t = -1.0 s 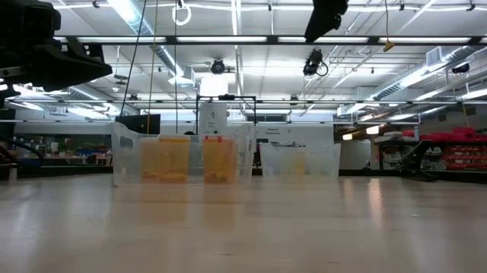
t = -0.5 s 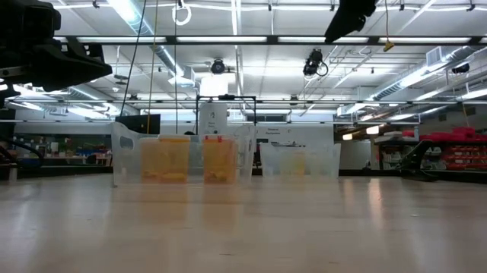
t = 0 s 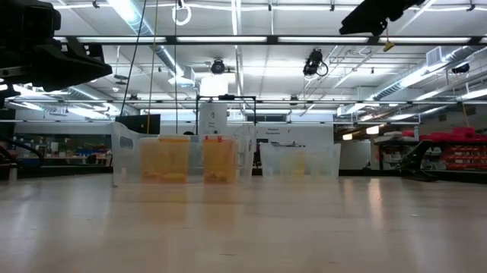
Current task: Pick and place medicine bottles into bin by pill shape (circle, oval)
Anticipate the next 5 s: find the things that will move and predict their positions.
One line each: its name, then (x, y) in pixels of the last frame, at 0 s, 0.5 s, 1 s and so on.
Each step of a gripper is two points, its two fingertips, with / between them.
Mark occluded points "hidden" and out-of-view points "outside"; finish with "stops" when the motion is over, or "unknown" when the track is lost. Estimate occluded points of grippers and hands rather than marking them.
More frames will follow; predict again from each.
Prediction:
robot's right gripper: (341, 27)/(338, 35) (357, 14)/(352, 24) (364, 20)/(357, 31) (366, 41)/(360, 50) (368, 58)/(360, 67) (369, 68)/(362, 77) stops

